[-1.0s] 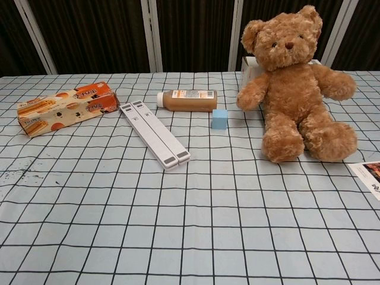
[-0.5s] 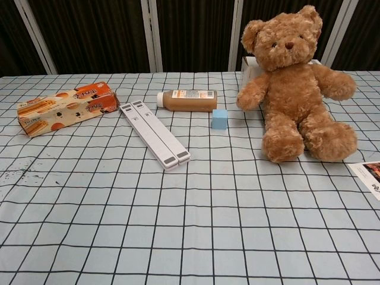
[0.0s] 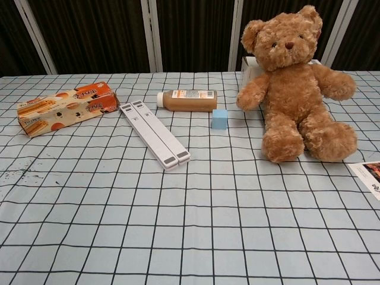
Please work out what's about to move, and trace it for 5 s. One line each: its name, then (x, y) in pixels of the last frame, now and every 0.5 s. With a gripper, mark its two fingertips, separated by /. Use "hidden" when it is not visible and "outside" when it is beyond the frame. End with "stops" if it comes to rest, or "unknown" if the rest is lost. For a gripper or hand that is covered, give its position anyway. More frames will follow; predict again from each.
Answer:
black gripper with orange fingertips: outside outside (353, 87)/(359, 69) (333, 91)/(336, 72) (327, 94)/(330, 77) (328, 96)/(332, 81) (332, 92)/(338, 80) (334, 99)/(340, 86) (332, 99)/(338, 85) (334, 100)/(340, 86) (333, 95)/(339, 82)

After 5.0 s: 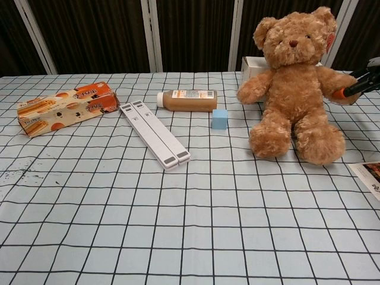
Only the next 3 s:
black gripper with orange fingertips: (333, 95)/(339, 82) (335, 99)/(341, 85) (337, 100)/(343, 87) (355, 103)/(351, 87) outside outside outside

